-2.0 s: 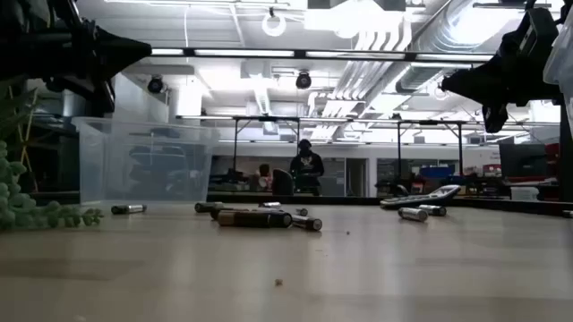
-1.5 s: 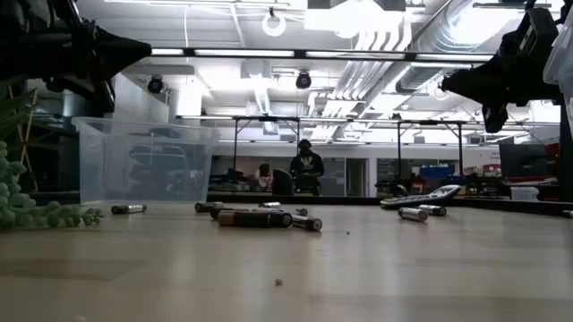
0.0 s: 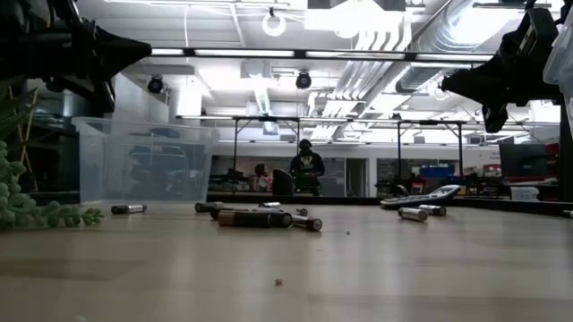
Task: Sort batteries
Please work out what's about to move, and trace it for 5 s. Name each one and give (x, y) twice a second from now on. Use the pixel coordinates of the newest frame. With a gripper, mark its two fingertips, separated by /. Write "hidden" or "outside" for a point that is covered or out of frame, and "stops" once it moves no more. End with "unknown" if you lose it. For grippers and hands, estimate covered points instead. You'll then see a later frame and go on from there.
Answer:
black and copper battery: (209, 207) (209, 207) (209, 207) (209, 207) (209, 207) (209, 207) (209, 207) (209, 206) (208, 129) (172, 107) (167, 192)
robot's left gripper: (152, 51)/(152, 49) (151, 45)/(151, 44) (130, 38)/(129, 37) (262, 1)/outside (212, 93)/(213, 92) (186, 187)/(192, 187) (208, 193)/(224, 194) (199, 226)/(207, 228) (239, 107)/(240, 106) (169, 103)/(175, 103) (179, 87)/(192, 75)
robot's right gripper: (442, 86)/(442, 86) (442, 86)/(442, 86) (442, 86)/(442, 86) (454, 33)/(454, 33) (409, 6)/(409, 6) (402, 33)/(405, 38) (401, 36)/(406, 43) (401, 36)/(406, 43) (401, 36)/(406, 43) (398, 32)/(404, 40) (398, 32)/(404, 40)

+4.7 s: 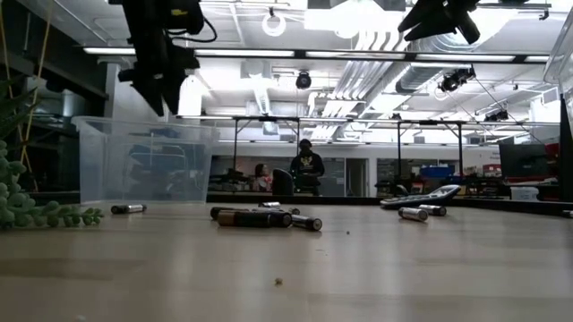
silver and black battery: (127, 209) (127, 209) (126, 209) (111, 209) (96, 209) (96, 209) (110, 206) (128, 202) (146, 198) stops
small silver battery: (137, 208) (137, 208) (137, 208) (128, 208) (119, 208) (136, 207) (158, 207) (181, 207) (203, 207) hidden hidden
robot's left gripper: (162, 115)/(176, 114) (146, 97)/(164, 83) (95, 180)/(125, 182) (103, 206)/(133, 211) (80, 191)/(108, 198) (81, 210)/(99, 217) (89, 218)/(90, 218) (174, 130)/(174, 129) (195, 104)/(199, 103) (215, 97)/(219, 83) (234, 173)/(207, 179)

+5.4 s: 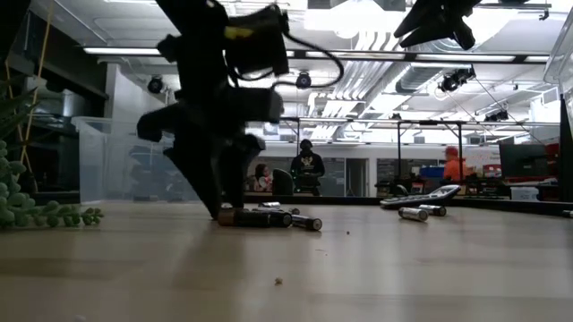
dark battery: (229, 214) (230, 161) (198, 114) (174, 162) (172, 199) stops
silver and black battery: (269, 214) (272, 214) (292, 215) (314, 215) (329, 214) (339, 214) (347, 214) stops
slim dark battery: hidden hidden hidden hidden hidden hidden hidden (253, 175) (210, 84) hidden hidden
robot's left gripper: (238, 211)/(218, 214) (212, 211)/(210, 211) (199, 89)/(200, 90) (183, 112)/(189, 111) (246, 106)/(242, 100) (268, 190)/(251, 199) (281, 207)/(267, 212) (243, 211)/(241, 211) (215, 85)/(215, 85) (180, 114)/(184, 113) (211, 105)/(209, 93)

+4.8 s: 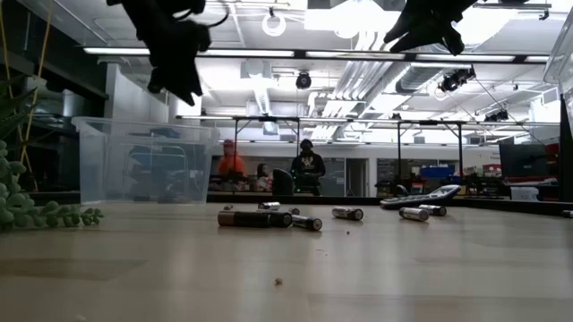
black and copper battery: (244, 219) (244, 219) (244, 219) (244, 219) (244, 219) (244, 219) (244, 219) (244, 219) (244, 219) (233, 186) (194, 100)
black and copper battery: (270, 219) (270, 219) (270, 219) (270, 219) (270, 219) (270, 219) (270, 219) (270, 219) (270, 219) (300, 217) (345, 216)
slim silver and black battery: (304, 223) (304, 223) (304, 223) (304, 223) (304, 223) (304, 223) (304, 223) (304, 223) (304, 223) (327, 222) (382, 222)
slim black and copper battery: hidden hidden hidden hidden (229, 87) (177, 139) (155, 192) (152, 202) stops
robot's left gripper: (194, 106)/(201, 97) (231, 149)/(225, 140) (239, 208)/(250, 203) (227, 228)/(231, 231) (244, 117)/(244, 116) (167, 94)/(169, 95) (221, 84)/(222, 77) (241, 160)/(214, 158) (245, 213)/(231, 214) (214, 212)/(213, 213) (195, 81)/(196, 82)
robot's right gripper: (384, 43)/(390, 51) (387, 46)/(392, 54) (395, 57)/(401, 64) (396, 57)/(401, 64) (395, 58)/(401, 64) (395, 59)/(401, 66) (394, 59)/(400, 66) (401, 65)/(406, 71) (406, 70)/(411, 75) (409, 73)/(414, 78) (403, 70)/(408, 75)

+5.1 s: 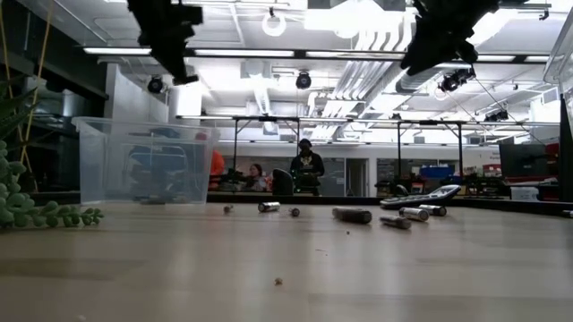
black and copper battery: (185, 80) (185, 135) (185, 190) (184, 201) stops
black and copper battery: (355, 216) (365, 215) (376, 215) (374, 215) (364, 215) (321, 172) (269, 119) (218, 65) hidden hidden hidden
slim silver and black battery: (395, 222) (439, 221) (483, 221) (516, 221) (541, 221) (549, 221) (552, 220) stops
silver and black battery: (347, 214) (358, 213) (369, 212) stops
robot's left gripper: (185, 83)/(186, 84) (194, 105)/(203, 101) (213, 87)/(221, 83) (215, 86)/(222, 82) (215, 86)/(222, 82) (214, 87)/(222, 82) (205, 34)/(216, 22) outside outside (166, 44)/(181, 35) (182, 137)/(183, 137)
robot's right gripper: (400, 69)/(406, 74) (397, 64)/(402, 72) (392, 126)/(398, 137) (389, 210)/(399, 214) (361, 197)/(370, 201) (361, 235)/(367, 232) (304, 164)/(306, 165) (215, 62)/(216, 63) (179, 72)/(191, 87) (255, 57)/(265, 65) (335, 5)/(343, 11)

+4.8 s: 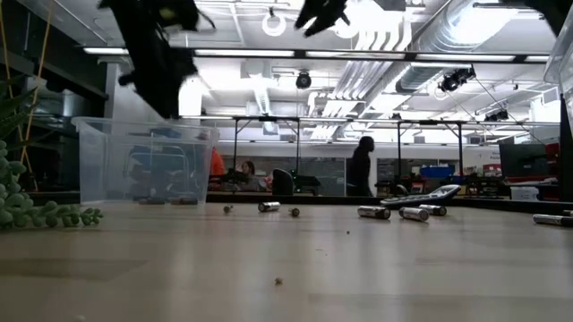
silver and black battery: (146, 198) (153, 198) stops
silver and black battery: (269, 207) (269, 207) (269, 207) (269, 207) (269, 207) (267, 207) (266, 207) (299, 160) (352, 63) hidden hidden
robot's left gripper: (168, 118)/(176, 118) (194, 145)/(194, 145) (217, 72)/(217, 72) (292, 87)/(297, 84) (277, 168)/(295, 167) (261, 195)/(281, 197) (259, 212)/(274, 214) (287, 179)/(289, 179) (404, 18)/(405, 14) outside outside
robot's right gripper: (300, 26)/(308, 33) outside outside outside outside outside outside outside outside outside outside

